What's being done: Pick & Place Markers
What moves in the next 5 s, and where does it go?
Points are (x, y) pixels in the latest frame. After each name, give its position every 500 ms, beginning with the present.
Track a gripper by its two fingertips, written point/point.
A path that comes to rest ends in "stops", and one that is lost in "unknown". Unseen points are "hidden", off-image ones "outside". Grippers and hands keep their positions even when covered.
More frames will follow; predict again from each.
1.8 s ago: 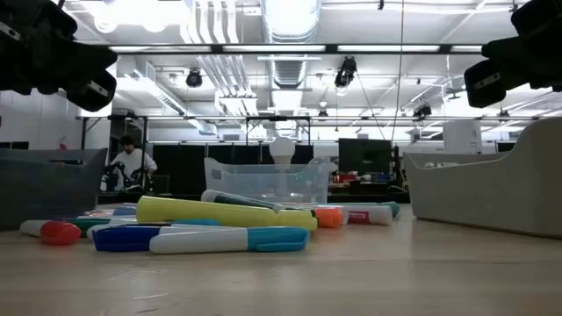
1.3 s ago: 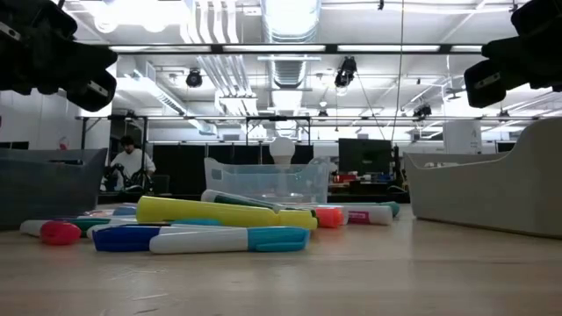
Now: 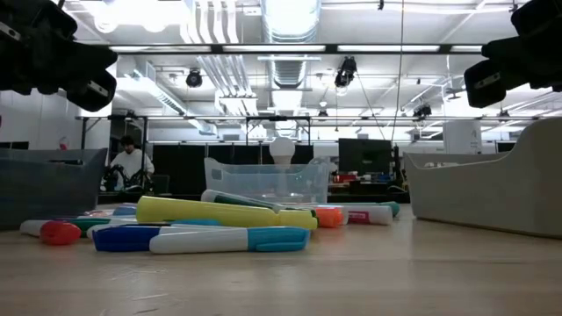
robot's left gripper: (111, 65)/(111, 65) (111, 65)/(111, 65) (111, 65)/(111, 65) (111, 65)/(111, 65) (111, 65)/(111, 65) (113, 35)/(113, 35) (112, 23)/(112, 23) (119, 30)/(119, 30) (121, 44)/(121, 44) stops
robot's right gripper: (490, 48)/(490, 48) (490, 47)/(490, 48) (490, 47)/(490, 48) (490, 48)/(490, 48) (490, 47)/(490, 48) outside outside (423, 25)/(421, 27) (331, 96)/(329, 100) (323, 170)/(323, 169) (350, 182)/(349, 181)

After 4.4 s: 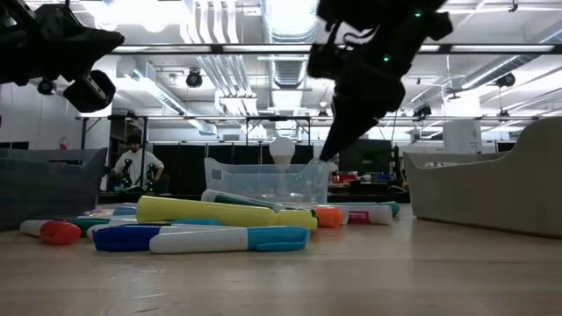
robot's right gripper: (321, 161)/(321, 161) (345, 178)/(343, 176) (349, 195)/(347, 193) (353, 215)/(351, 212) (344, 211)/(342, 209) (346, 215)/(344, 211) (340, 207)/(339, 206) (335, 175)/(335, 175) (352, 159)/(352, 159) (345, 155)/(348, 152) (349, 166)/(352, 165)

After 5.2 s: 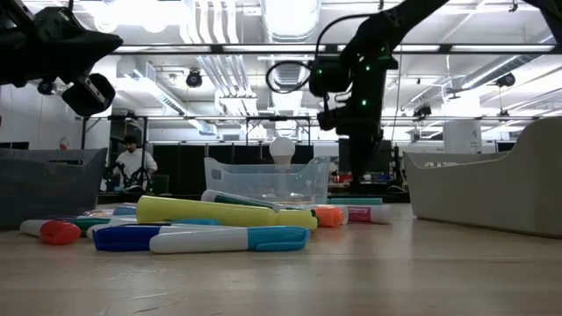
teal highlighter: (355, 201) (355, 201) (355, 201) (355, 201) (362, 185) (373, 159) (384, 133) (433, 105) (491, 76) (522, 114) (532, 139)
robot's right gripper: (353, 181)/(356, 179) (360, 198)/(361, 192) (354, 199)/(357, 195) (357, 208)/(361, 205) (358, 207)/(359, 207) (362, 184)/(363, 184) (392, 140)/(394, 140) (427, 84)/(428, 87) (503, 68)/(503, 72) outside outside

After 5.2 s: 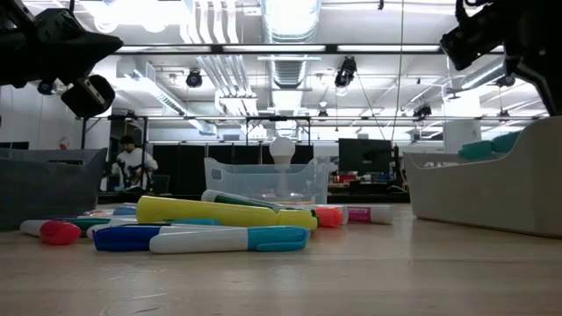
robot's left gripper: (119, 53)/(119, 53) (119, 53)/(119, 53) (119, 53)/(119, 53) (119, 53)/(119, 53) (119, 53)/(119, 53) (116, 46)/(110, 37) (117, 52)/(105, 33) (118, 41)/(105, 22) (115, 26)/(101, 6) stops
robot's right gripper: outside (530, 143)/(527, 141) (525, 144)/(520, 140) (516, 108)/(510, 109) (440, 55)/(435, 63) (360, 33)/(359, 45) (321, 20)/(321, 32) (296, 28)/(293, 35) (280, 105)/(279, 106) (270, 147)/(269, 144) (268, 179)/(268, 173)

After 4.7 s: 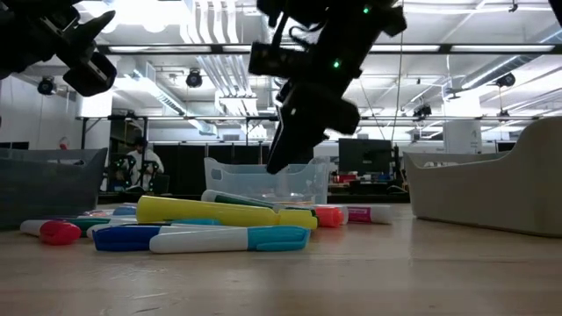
yellow-orange highlighter: hidden hidden hidden hidden hidden hidden (316, 166) (396, 126) (455, 124) hidden hidden
robot's right gripper: (269, 171)/(268, 166) (268, 181)/(268, 177) (273, 197)/(274, 192) (277, 214)/(277, 208) (278, 217)/(278, 216) (277, 199)/(277, 198) (317, 172)/(317, 172) (415, 124)/(413, 123) (456, 123)/(457, 121) (519, 156)/(519, 150) (502, 146)/(502, 135)

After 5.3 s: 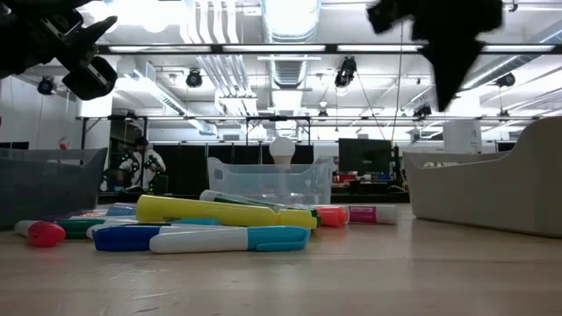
robot's left gripper: (118, 30)/(104, 10) (118, 30)/(104, 10) (118, 30)/(104, 11) (120, 35)/(107, 16) (147, 30)/(137, 12) (184, 88)/(180, 76) (189, 147)/(187, 146) (194, 175)/(194, 177) (196, 195)/(196, 198) (195, 208)/(194, 211) (195, 209)/(194, 211)
robot's right gripper: (439, 113)/(440, 108) (263, 54)/(263, 59) (221, 129)/(226, 124) (225, 142)/(230, 138) (218, 97)/(222, 99) (257, 75)/(257, 75) (296, 69)/(296, 69) stops

